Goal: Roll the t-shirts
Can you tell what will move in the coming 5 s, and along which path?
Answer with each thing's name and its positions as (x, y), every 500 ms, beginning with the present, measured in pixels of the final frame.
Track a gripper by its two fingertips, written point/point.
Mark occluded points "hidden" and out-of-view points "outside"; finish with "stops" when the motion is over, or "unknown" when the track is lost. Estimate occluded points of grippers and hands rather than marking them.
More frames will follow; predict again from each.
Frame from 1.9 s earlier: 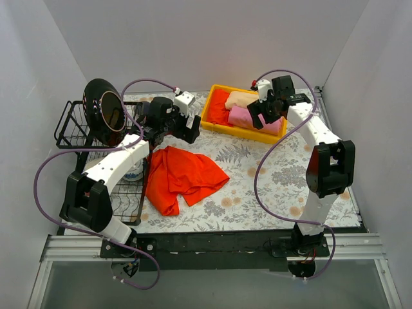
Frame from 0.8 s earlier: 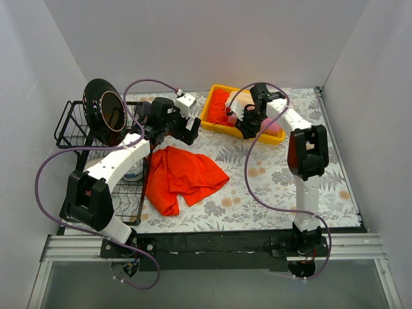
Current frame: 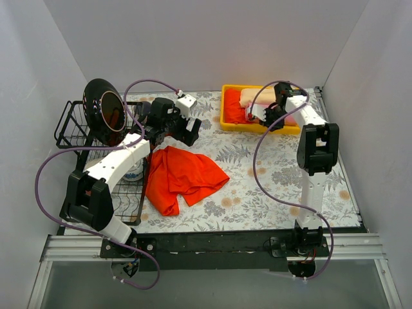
yellow bin: (261, 109) (279, 103) (288, 102) (294, 101) stops
rolled pink t-shirt: (271, 114) (288, 107) (296, 105) (302, 104) stops
rolled cream t-shirt: (268, 98) (284, 91) (291, 89) (297, 87) stops
rolled orange t-shirt: (234, 107) (251, 102) (260, 100) (265, 99) stops
robot's left gripper: (181, 125)/(199, 137) (181, 126)/(199, 138) (180, 127)/(198, 140) (180, 126)/(198, 139) (183, 134)/(198, 149) (182, 121)/(199, 135) (184, 72)/(204, 88) (160, 98)/(181, 116) (157, 107)/(177, 124) (158, 110)/(178, 126) (155, 110)/(175, 125)
robot's right gripper: (271, 129)/(271, 128) (291, 122)/(291, 121) (302, 119)/(302, 118) (308, 118)/(308, 116) (294, 120)/(296, 104) (238, 155)/(240, 142) (205, 178)/(203, 165) (197, 192)/(192, 180) (189, 186)/(186, 177) (194, 185)/(190, 176) (196, 184)/(193, 176)

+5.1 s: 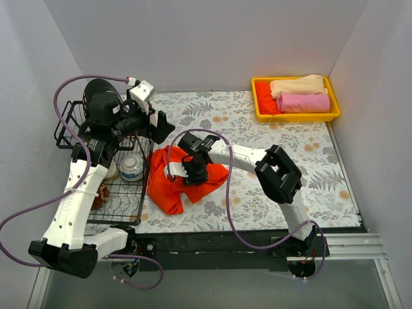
orange t-shirt: (183, 176) (183, 176) (197, 171) (216, 164) (232, 164) (231, 164) (232, 166) (233, 168) (232, 178) (236, 171) (239, 162)
robot's left gripper: (155, 110)/(175, 126) (156, 111)/(176, 126) (157, 110)/(177, 125) (170, 111)/(187, 126) (190, 172)/(196, 191) (182, 184)/(187, 203) (184, 191)/(185, 193) (181, 178)/(181, 179) (176, 151)/(176, 152) (190, 122)/(194, 126) (183, 112)/(194, 121)
robot's right gripper: (196, 186)/(193, 177) (197, 186)/(194, 179) (195, 175)/(195, 175) (271, 131)/(271, 131) (279, 150)/(288, 144) (269, 185)/(273, 172) (263, 188)/(263, 174) (259, 172)/(259, 172) (262, 166)/(262, 166) (277, 148)/(278, 145) (261, 165)/(264, 151)

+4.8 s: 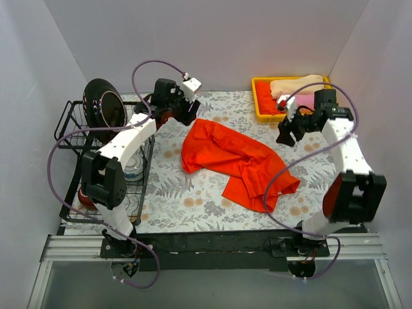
robot's left gripper: (186, 109)/(196, 117) (180, 128)/(190, 138) (175, 133)/(185, 142) (173, 133)/(184, 142) (173, 133)/(184, 142) (175, 133)/(186, 143) (186, 143)/(195, 152) (191, 138)/(199, 140) (194, 136)/(200, 137) stops
robot's right gripper: (275, 141)/(281, 130) (255, 191)/(253, 181) (253, 199)/(249, 190) (254, 199)/(250, 191) (252, 195)/(251, 193) (255, 169)/(255, 169) (286, 156)/(286, 156) stops

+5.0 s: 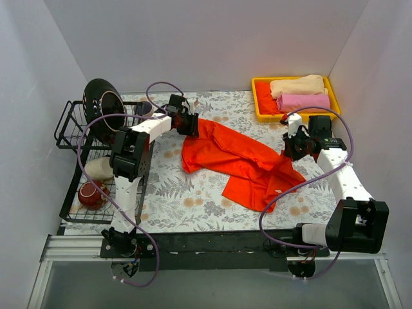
orange t-shirt: (242, 163) (242, 163) (244, 162) (244, 165) (245, 168) (245, 168) (245, 168) (245, 168) (245, 168) (244, 165) (244, 146)
robot's left gripper: (194, 135)/(199, 136) (196, 136)/(197, 136) (195, 123)/(196, 123) (186, 137)/(187, 137) (176, 152)/(177, 152) (173, 154)/(182, 155) (176, 155)/(182, 155) (175, 156)/(183, 157) (176, 158)/(182, 159) (179, 156)/(180, 156) (179, 106)/(180, 107)
robot's right gripper: (285, 153)/(285, 153) (285, 151)/(285, 151) (290, 142)/(290, 142) (291, 142)/(291, 142) (288, 149)/(288, 149) (287, 150)/(287, 150) (287, 150)/(287, 150) (286, 151)/(286, 151) (286, 151)/(286, 151) (286, 150)/(286, 150) (312, 106)/(312, 106)

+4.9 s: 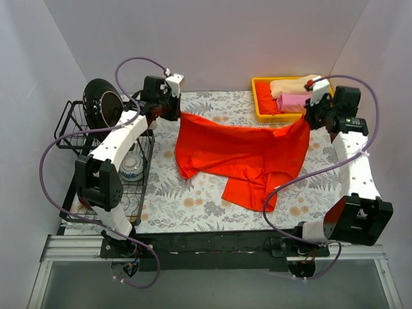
orange t-shirt: (243, 155) (248, 120) (264, 108) (248, 136) (240, 164) (234, 186) (235, 180) (236, 174) (236, 171) (234, 175) (234, 176)
robot's left gripper: (180, 114)/(181, 115) (161, 73)/(162, 73) (143, 62)/(145, 63) (111, 63)/(113, 64) (161, 77)/(162, 77) (185, 116)/(186, 116) (184, 102)/(185, 102) (183, 110)/(184, 111) (177, 116)/(177, 117) (175, 123)/(176, 123) (174, 134)/(174, 135)
robot's right gripper: (306, 117)/(306, 117) (337, 71)/(337, 71) (359, 67)/(359, 67) (389, 88)/(389, 88) (326, 83)/(326, 83) (292, 119)/(292, 119) (296, 102)/(296, 102) (288, 120)/(288, 120) (289, 146)/(289, 146) (288, 162)/(288, 162) (287, 174)/(287, 174)

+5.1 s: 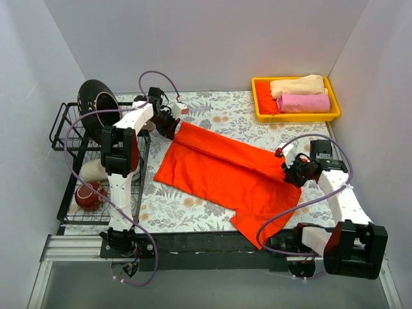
orange t-shirt: (234, 177) (234, 178) (234, 178) (234, 178) (241, 173) (243, 170) stops
robot's left gripper: (173, 138)/(173, 139) (172, 136)/(175, 141) (182, 131)/(185, 134) (183, 130)/(185, 131) (181, 132)/(183, 133) (180, 133)/(185, 136) (194, 139)/(198, 140) (191, 143)/(195, 145) (188, 140)/(192, 142) (189, 132)/(193, 135) (230, 144)/(234, 147)
robot's right gripper: (286, 179)/(286, 179) (284, 185)/(289, 178) (287, 171)/(290, 168) (294, 167)/(296, 166) (300, 158)/(301, 157) (297, 139)/(300, 136) (279, 146)/(281, 143) (268, 157)/(269, 156) (259, 171)/(260, 169) (291, 152)/(292, 151) (295, 154)/(297, 152)

